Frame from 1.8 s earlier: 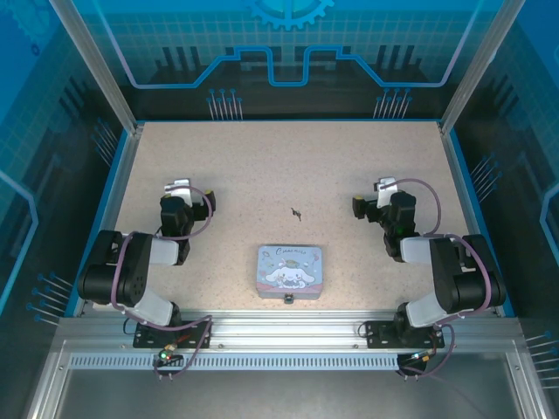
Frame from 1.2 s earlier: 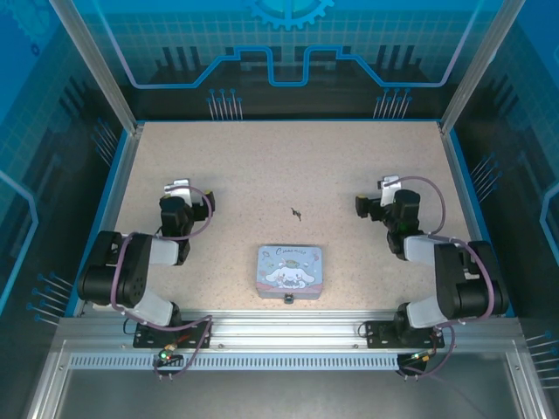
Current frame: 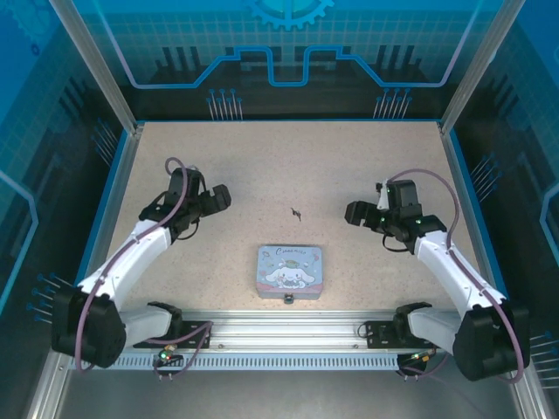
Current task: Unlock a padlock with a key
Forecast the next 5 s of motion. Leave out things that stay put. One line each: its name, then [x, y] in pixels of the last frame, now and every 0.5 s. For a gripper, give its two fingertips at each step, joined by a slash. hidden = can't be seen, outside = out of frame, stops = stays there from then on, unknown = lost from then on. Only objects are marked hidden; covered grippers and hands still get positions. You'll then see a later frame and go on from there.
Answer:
blue and pink cartoon tin box: [289, 271] [289, 271] [289, 271] [287, 271] [272, 243] [256, 214] [249, 203] stops
small metal padlock: [288, 299] [288, 299] [288, 299] [286, 298] [275, 267] [264, 234] [255, 222] [251, 228] stops
robot's left gripper: [189, 201]/[220, 193] [218, 229]/[245, 222] [236, 253]/[262, 247] [251, 258]/[276, 250] [225, 239]/[248, 223] [216, 211]/[240, 195] [218, 200]/[243, 186] [207, 192]/[230, 177] [208, 198]/[231, 181] [216, 200]/[238, 185] [216, 200]/[239, 184]
robot's right gripper: [353, 210]/[377, 217] [338, 240]/[359, 247] [320, 260]/[340, 265] [308, 263]/[319, 265] [276, 233]/[286, 235] [257, 181]/[266, 184] [260, 185]/[276, 192] [272, 184]/[289, 188] [295, 205]/[304, 204] [299, 211]/[308, 208] [294, 214]/[303, 210]

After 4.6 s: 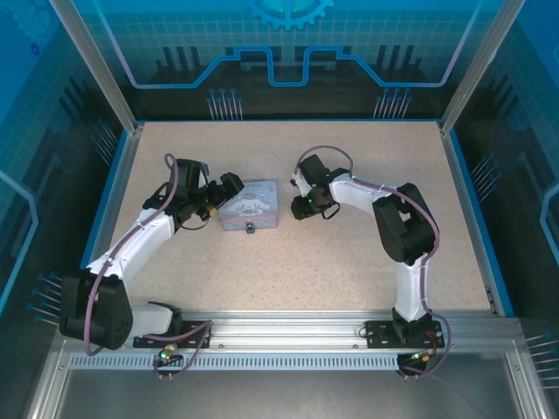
small metal key: [296, 213] hidden hidden hidden hidden [299, 215] [300, 215] [302, 216] [303, 216] [299, 209] [290, 190]
robot's left gripper: [216, 200]/[238, 185] [216, 200]/[239, 184] [216, 200]/[239, 184] [220, 199]/[242, 182] [257, 201]/[277, 188] [286, 196]/[296, 190] [293, 198]/[299, 194] [298, 200]/[301, 198] [301, 198]/[301, 198] [299, 194]/[299, 194] [286, 175]/[286, 175]
robot's right gripper: [299, 212]/[308, 208] [293, 213]/[302, 209] [297, 210]/[297, 210] [305, 209]/[306, 209] [299, 206]/[299, 206] [300, 210]/[300, 210] [302, 210]/[302, 210] [303, 211]/[303, 211] [304, 211]/[304, 211] [308, 208]/[327, 207] [310, 195]/[330, 204]

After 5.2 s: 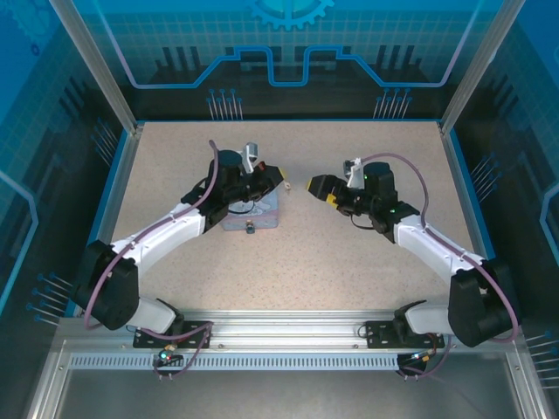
small metal key: [286, 184] [278, 176] [274, 172] stops
robot's left gripper: [282, 171]/[282, 171] [271, 164]/[271, 164] [264, 160]/[264, 160] stops
robot's right gripper: [310, 182]/[326, 194] [304, 165]/[309, 178] [286, 159]/[287, 168] [279, 154]/[280, 162] [279, 162]/[280, 168] [277, 166]/[278, 171] [273, 162]/[274, 167] [273, 162]/[274, 168] [280, 158]/[283, 167] [277, 152]/[280, 160] [275, 155]/[277, 161]

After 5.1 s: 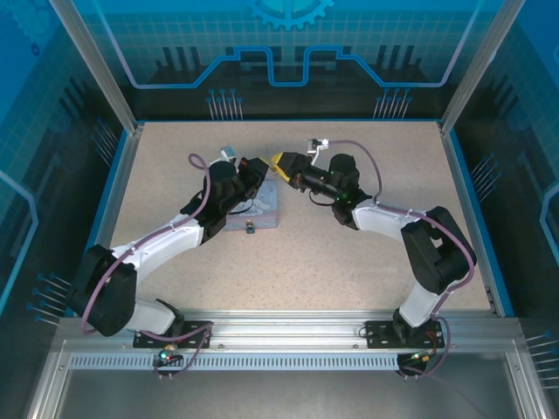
blue and pink cartoon tin box: [248, 205] [248, 205] [248, 205] [248, 205] [248, 205] [248, 205] [248, 205] [248, 205] [248, 205] [256, 205] [275, 204]
small metal padlock: [251, 228] [251, 228] [251, 228] [251, 228] [251, 228] [251, 228] [251, 228] [251, 228] [251, 228] [258, 228] [276, 227]
small metal key: [272, 168] [271, 168] [270, 168] [270, 167] [270, 168] [269, 169] [274, 173] [287, 184] [307, 202] [324, 212] [334, 212]
robot's left gripper: [263, 159]/[263, 159] [262, 159]/[262, 159] [261, 158]/[261, 158] [260, 158]/[261, 158] [260, 158]/[260, 158] [259, 161]/[259, 161] [253, 170]/[262, 154] [226, 178]/[245, 159] [210, 195]/[237, 184] [216, 201]/[243, 194] [244, 200]/[270, 194]
robot's right gripper: [275, 155]/[277, 161] [273, 161]/[274, 166] [274, 163]/[275, 167] [274, 164]/[274, 165] [274, 165]/[275, 165] [274, 166]/[274, 166] [277, 169]/[277, 169] [295, 180]/[295, 180] [317, 199]/[317, 199] [330, 204]/[330, 204] [338, 207]/[338, 207]

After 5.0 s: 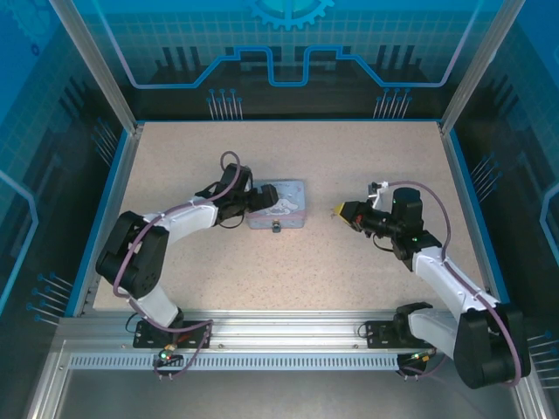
blue and pink cartoon tin box: [275, 204] [278, 204] [278, 204] [278, 204] [278, 204] [278, 204] [278, 203] [281, 200] [283, 198] stops
small metal padlock: [276, 227] [278, 227] [278, 227] [278, 227] [278, 227] [277, 227] [277, 224] [280, 222] [282, 220] stops
small metal key: [335, 212] [337, 213] [337, 206] [326, 200] [309, 189] [299, 183] [297, 185] stops
robot's left gripper: [244, 200]/[271, 194] [238, 196]/[265, 189] [239, 224]/[267, 221] [247, 236]/[273, 235] [265, 232]/[290, 234] [271, 227]/[296, 231] [270, 224]/[295, 229] [278, 219]/[302, 224] [281, 217]/[304, 218] [282, 217]/[303, 218] [285, 220]/[306, 221]
robot's right gripper: [338, 207]/[338, 207] [341, 208]/[341, 208] [341, 199]/[341, 199] [329, 195]/[329, 195] [309, 178]/[309, 179] [302, 178]/[302, 178] [301, 181]/[301, 181] [301, 181]/[301, 182] stops

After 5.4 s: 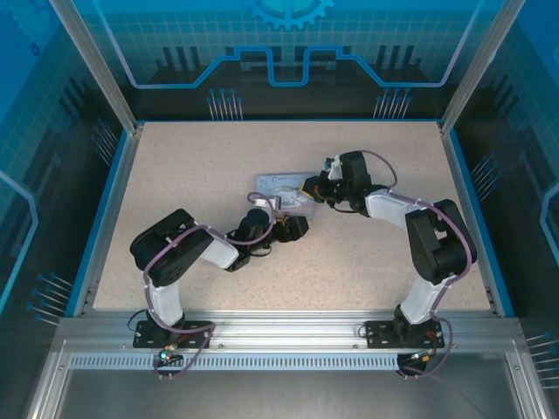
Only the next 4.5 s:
robot's left gripper: [286, 218]/[307, 217] [287, 218]/[302, 218] [290, 221]/[299, 220] [287, 218]/[308, 216] [278, 218]/[304, 217] [276, 223]/[302, 223] [277, 218]/[304, 221] [282, 215]/[308, 220] [286, 211]/[310, 213] [288, 211]/[307, 211]

